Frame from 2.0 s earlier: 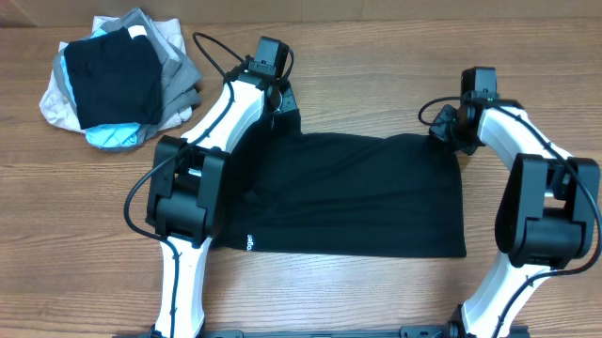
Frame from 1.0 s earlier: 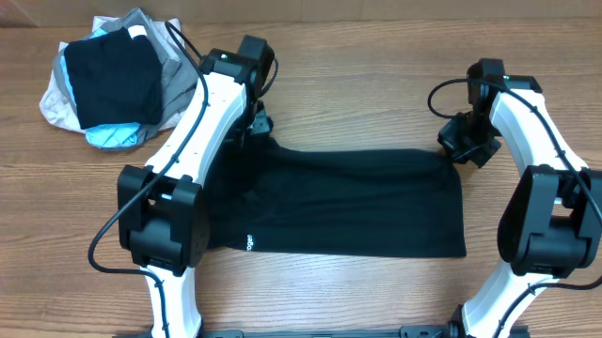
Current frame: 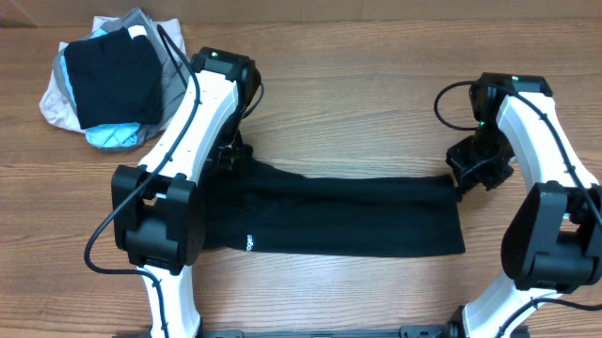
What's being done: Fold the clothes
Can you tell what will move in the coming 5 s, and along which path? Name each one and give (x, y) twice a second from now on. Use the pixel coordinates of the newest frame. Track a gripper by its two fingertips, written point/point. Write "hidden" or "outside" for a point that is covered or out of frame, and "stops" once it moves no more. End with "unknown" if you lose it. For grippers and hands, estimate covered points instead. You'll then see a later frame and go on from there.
robot's left gripper: (201, 174)/(204, 174) (187, 182)/(219, 182) (230, 165)/(267, 161) (245, 164)/(270, 162) (256, 173)/(263, 173) (238, 186)/(238, 186) (204, 191)/(204, 191) (190, 226)/(196, 226) (164, 216)/(207, 215) (202, 174)/(244, 169) (238, 174)/(274, 173)
robot's right gripper: (464, 194)/(464, 194) (460, 202)/(478, 215) (441, 191)/(482, 215) (419, 183)/(461, 206) (415, 183)/(456, 205) (415, 183)/(456, 205) (415, 183)/(456, 205) (414, 185)/(455, 207) (408, 191)/(451, 213) (414, 189)/(459, 215) (400, 210)/(439, 237)

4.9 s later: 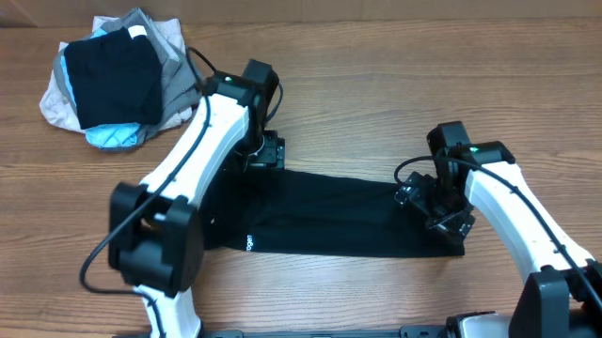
robot's left gripper: (236, 170)/(273, 168) (231, 194)/(265, 193) (233, 197)/(260, 195) (234, 201)/(237, 201) (229, 202)/(231, 202) (227, 204)/(227, 204) (218, 213)/(220, 212) (200, 220)/(216, 220) (179, 211)/(212, 212) (240, 174)/(248, 173) (241, 197)/(242, 197)
robot's right gripper: (402, 209)/(441, 236) (399, 221)/(437, 249) (400, 214)/(436, 243) (406, 212)/(437, 237) (409, 217)/(438, 241) (422, 228)/(428, 233) (447, 241)/(448, 241) (447, 238)/(453, 244) (452, 214)/(477, 236) (429, 183)/(437, 188) (404, 216)/(411, 221)

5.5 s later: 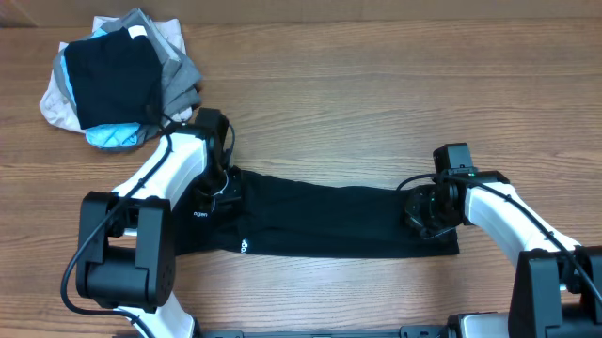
black shirt with white logo: (309, 217) (304, 215) (298, 213) (293, 211) (292, 210) (295, 210) (292, 211) (279, 210) (267, 210) (247, 211) (247, 211)
robot's left gripper: (229, 211)/(229, 211) (191, 217)/(194, 215) (183, 212)/(186, 210) (149, 219)/(150, 218) (142, 214)/(142, 214) (214, 180)/(214, 180) (221, 198)/(221, 198) (193, 198)/(193, 198) (183, 201)/(187, 197) (142, 194)/(172, 169) (155, 198)/(194, 170)
robot's right gripper: (404, 224)/(409, 228) (414, 221)/(415, 222) (407, 212)/(409, 214) (404, 204)/(406, 207) (404, 200)/(407, 203) (404, 201)/(407, 203) (404, 201)/(407, 203) (402, 201)/(402, 201) (406, 188)/(412, 192) (432, 162)/(467, 192) (435, 166)/(462, 194)

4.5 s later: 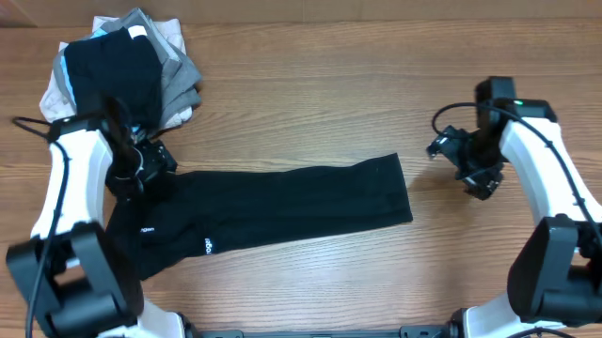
black shirt with white logo: (247, 211) (247, 211) (249, 211) (249, 211) (260, 211) (277, 212) (271, 212) (258, 213) (269, 213) (279, 212) (280, 211)
robot's left gripper: (142, 194)/(172, 169) (155, 198)/(194, 170) (170, 202)/(210, 177) (173, 202)/(214, 178) (175, 203)/(216, 180) (177, 208)/(218, 185) stops
robot's right gripper: (432, 162)/(467, 192) (435, 166)/(462, 194) (392, 190)/(415, 211) (378, 201)/(389, 208) (401, 209)/(402, 210) (432, 209)/(433, 210) (397, 217)/(397, 217) (358, 221)/(360, 222) (395, 210)/(396, 210) (425, 204)/(451, 221) (427, 190)/(460, 216)

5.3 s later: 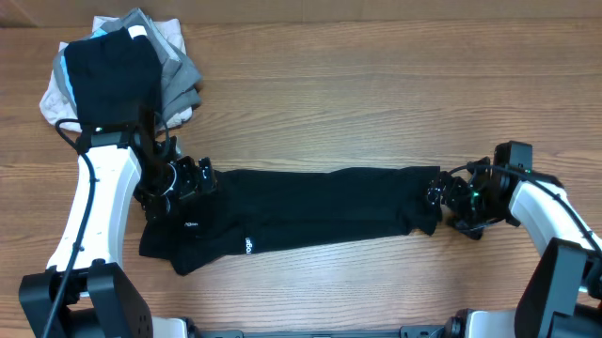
black shirt with white logo: (280, 211) (281, 211) (293, 210) (306, 209) (295, 211) stops
robot's right gripper: (416, 197)/(447, 222) (408, 188)/(424, 210) (424, 209)/(424, 209) (448, 206)/(449, 206) (397, 207)/(402, 207) (365, 212)/(394, 213) (392, 172)/(436, 186) (405, 190)/(437, 209) (385, 200)/(401, 211) (376, 186)/(384, 191) (341, 187)/(374, 204)

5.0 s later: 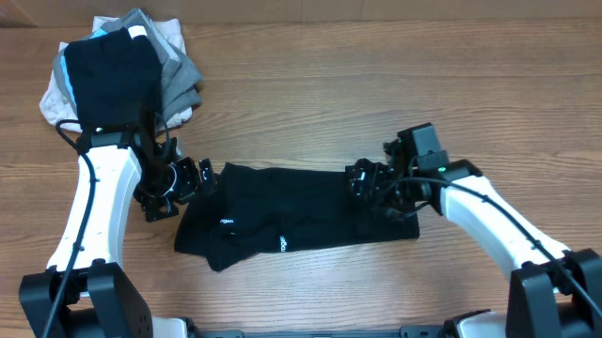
black shirt with white logo: (293, 210) (293, 210) (293, 210) (293, 210) (293, 210) (293, 210) (295, 210) (305, 211) (316, 211) (318, 211) (309, 211)
robot's right gripper: (341, 187)/(374, 204) (374, 192)/(387, 196) (364, 225)/(366, 226) (381, 228)/(388, 231) (423, 172)/(459, 194) (398, 187)/(423, 208) (394, 207)/(397, 211) (418, 213)/(418, 214) (432, 212)/(433, 212) (401, 212)/(402, 212) (362, 217)/(369, 218)

